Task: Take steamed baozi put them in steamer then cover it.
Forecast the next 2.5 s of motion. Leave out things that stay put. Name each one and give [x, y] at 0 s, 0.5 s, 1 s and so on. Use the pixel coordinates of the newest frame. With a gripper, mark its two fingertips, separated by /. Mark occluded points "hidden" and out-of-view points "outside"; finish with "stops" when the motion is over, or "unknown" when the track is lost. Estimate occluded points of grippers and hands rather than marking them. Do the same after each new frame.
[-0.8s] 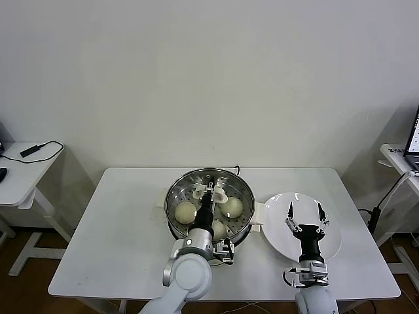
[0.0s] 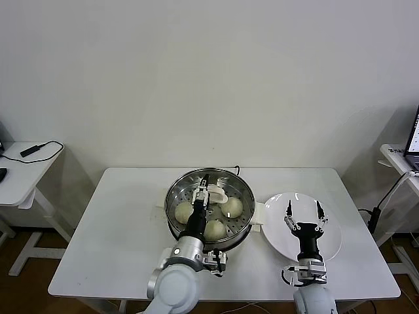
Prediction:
robot's left gripper: [208, 173]/[210, 192] [196, 172]/[200, 192] [169, 158]/[185, 178] [142, 161]/[168, 172] [127, 168]/[154, 175] [121, 173]/[149, 179]
robot's right gripper: [319, 201]/[291, 200] [319, 199]/[291, 198] [318, 201]/[291, 200] [320, 207]/[294, 205] [318, 210]/[292, 208] [318, 210]/[293, 208]

